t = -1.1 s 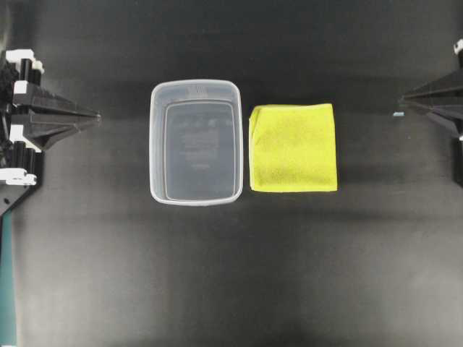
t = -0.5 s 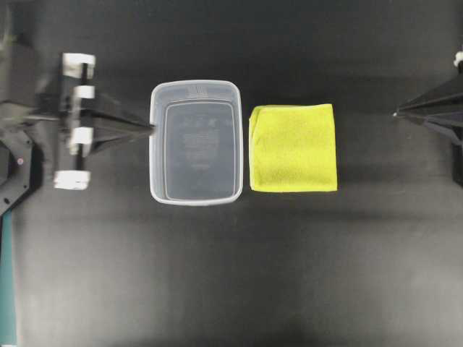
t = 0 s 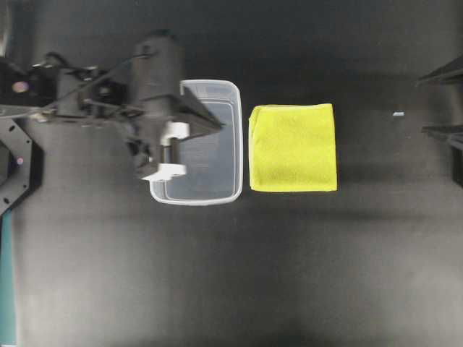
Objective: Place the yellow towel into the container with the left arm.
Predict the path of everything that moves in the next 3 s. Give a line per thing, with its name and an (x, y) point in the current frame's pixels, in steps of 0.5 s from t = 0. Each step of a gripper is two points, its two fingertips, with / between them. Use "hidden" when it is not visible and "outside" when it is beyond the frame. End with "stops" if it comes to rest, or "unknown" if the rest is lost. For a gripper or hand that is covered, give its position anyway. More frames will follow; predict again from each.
yellow towel: (293, 148) (293, 148) (293, 148) (294, 150) (292, 150) (251, 132) (208, 129)
left gripper: (223, 124)/(221, 129) (245, 126)/(243, 140) (267, 127)/(265, 151) (285, 131)/(283, 158) (279, 137)/(278, 144) (228, 116)/(226, 122) (179, 115)/(179, 121)
right gripper: (417, 82)/(422, 130) (426, 79)/(431, 127) (435, 75)/(439, 124) (442, 72)/(447, 122) (444, 77)/(450, 127) (448, 80)/(454, 131) (447, 80)/(454, 131)

